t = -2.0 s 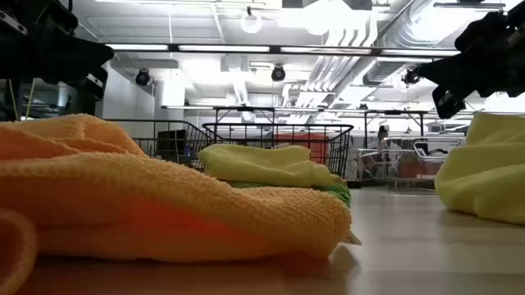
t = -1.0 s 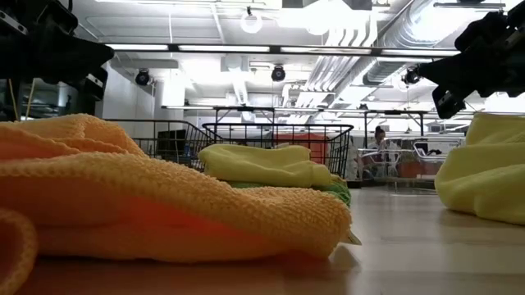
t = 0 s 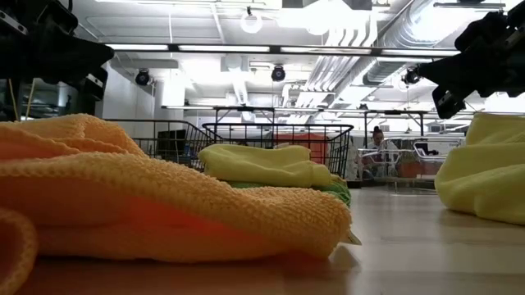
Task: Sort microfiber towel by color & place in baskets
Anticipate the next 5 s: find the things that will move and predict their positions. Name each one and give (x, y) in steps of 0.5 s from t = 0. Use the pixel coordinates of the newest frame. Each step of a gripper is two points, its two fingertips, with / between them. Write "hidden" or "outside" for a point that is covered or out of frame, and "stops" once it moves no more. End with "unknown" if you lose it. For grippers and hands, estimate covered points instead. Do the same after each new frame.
yellow microfiber towel: (491, 170) (491, 170) (491, 170) (491, 170) (491, 170) (491, 170) (491, 170) (491, 171) (486, 166) (464, 133) (442, 101)
robot's right gripper: (420, 72)/(420, 72) (420, 72)/(420, 72) (420, 72)/(420, 72) (420, 72)/(420, 72) (414, 29)/(414, 29) outside outside (486, 70)/(503, 89) (483, 147)/(494, 146) outside outside

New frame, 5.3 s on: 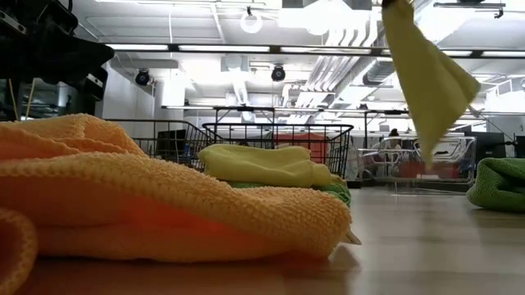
yellow microfiber towel: (429, 82) (417, 113) (406, 144) (405, 161) (406, 169) stops
green microfiber towel: (502, 185) (502, 185) (502, 185) (502, 185) (502, 185) (502, 185) (502, 185) (503, 188) (499, 161) (344, 90) (272, 88)
robot's right gripper: (384, 10)/(384, 10) (385, 35)/(385, 35) (393, 75)/(393, 75) (390, 115)/(396, 117) (398, 78)/(420, 87) (474, 47)/(491, 82) (519, 147)/outside outside (523, 156)/(522, 155) (307, 29)/(307, 29) (267, 77)/(273, 85)

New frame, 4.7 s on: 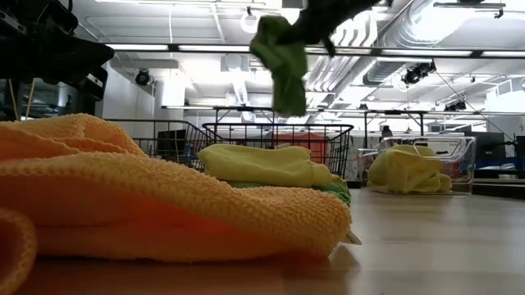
green microfiber towel: (282, 62) (265, 106) hidden hidden hidden hidden hidden hidden hidden hidden hidden
orange microfiber towel: hidden hidden hidden hidden hidden hidden hidden (18, 29) (191, 46) (180, 85) (168, 117)
robot's left gripper: (110, 54)/(110, 54) (110, 54)/(110, 54) (110, 54)/(110, 54) outside outside outside outside outside outside (175, 2)/(175, 2) (157, 44)/(157, 44)
robot's right gripper: (280, 46)/(280, 46) (265, 71)/(277, 87) (311, 41)/(325, 67) (332, 6)/(348, 40) (330, 28)/(349, 54) (352, 47)/(367, 66) (354, 51)/(365, 67) (351, 53)/(362, 66) (347, 57)/(360, 68) stops

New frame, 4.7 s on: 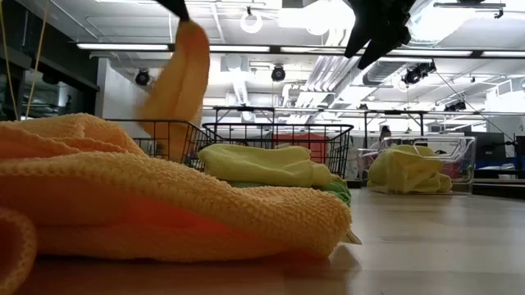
orange microfiber towel: (176, 100) (163, 128) (152, 155) (149, 174) stops
orange microfiber towel: (139, 203) (139, 203) (139, 203) (139, 203) (139, 203) (140, 205) (146, 216) (130, 149) (130, 67) (160, 71) (162, 112)
robot's left gripper: (184, 20)/(184, 20) (154, 74)/(154, 74) (162, 94)/(165, 94) (183, 39)/(190, 25) (140, 14)/outside (62, 36)/outside (90, 146)/(19, 136) (64, 191)/(60, 193) (158, 2)/(158, 2) (174, 37)/(174, 37) (164, 90)/(164, 90)
robot's right gripper: (347, 58)/(360, 68) (346, 58)/(360, 68) (346, 58)/(360, 68) (347, 54)/(360, 69) (349, 54)/(358, 68) (349, 58)/(355, 69) (353, 56)/(361, 72) (353, 56)/(363, 73) (371, 64)/(369, 74) (359, 68)/(361, 76) (358, 67)/(371, 78)

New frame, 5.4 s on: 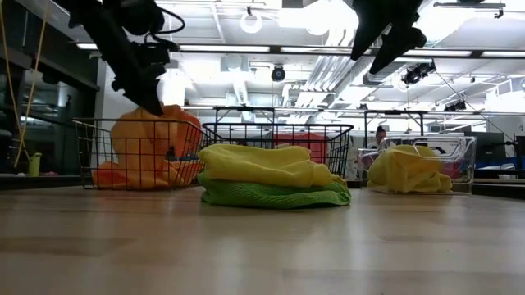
orange microfiber towel: (155, 138) (151, 163) stops
green microfiber towel: hidden hidden hidden hidden (49, 143) (101, 138) (187, 130) (274, 122) (294, 165) stops
robot's left gripper: (157, 115)/(159, 115) (154, 66)/(161, 54) outside outside outside outside (263, 29)/(263, 29) (276, 96)/(280, 94) (250, 89)/(257, 81) outside outside
robot's right gripper: (353, 61)/(371, 73) (354, 62)/(370, 74) (355, 65)/(368, 75) (353, 65)/(365, 74) (352, 66)/(364, 75) (347, 62)/(358, 72) (355, 3)/(367, 22) (358, 15)/(373, 29) (355, 41)/(374, 59) (309, 111)/(336, 125) (283, 181)/(310, 185)

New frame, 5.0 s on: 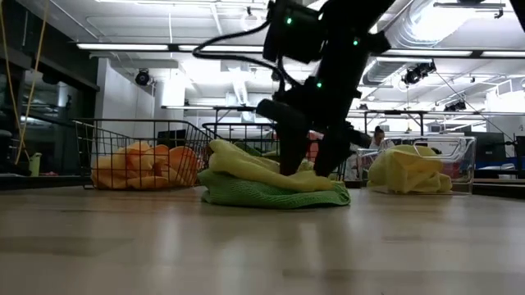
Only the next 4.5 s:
yellow microfiber towel: (267, 170) (343, 109) (389, 91) (399, 113) (388, 87) (398, 99) (415, 145) (415, 166) stops
robot's left gripper: outside outside outside outside outside outside outside outside outside (261, 18)/(255, 8)
robot's right gripper: (283, 181)/(310, 185) (346, 52)/(346, 52) (412, 23)/(413, 23) (383, 57)/(383, 57) (387, 26)/(387, 26) (393, 38)/(393, 38) (421, 111)/(421, 111) (412, 154)/(413, 154) (399, 121)/(419, 125) (384, 59)/(404, 72)

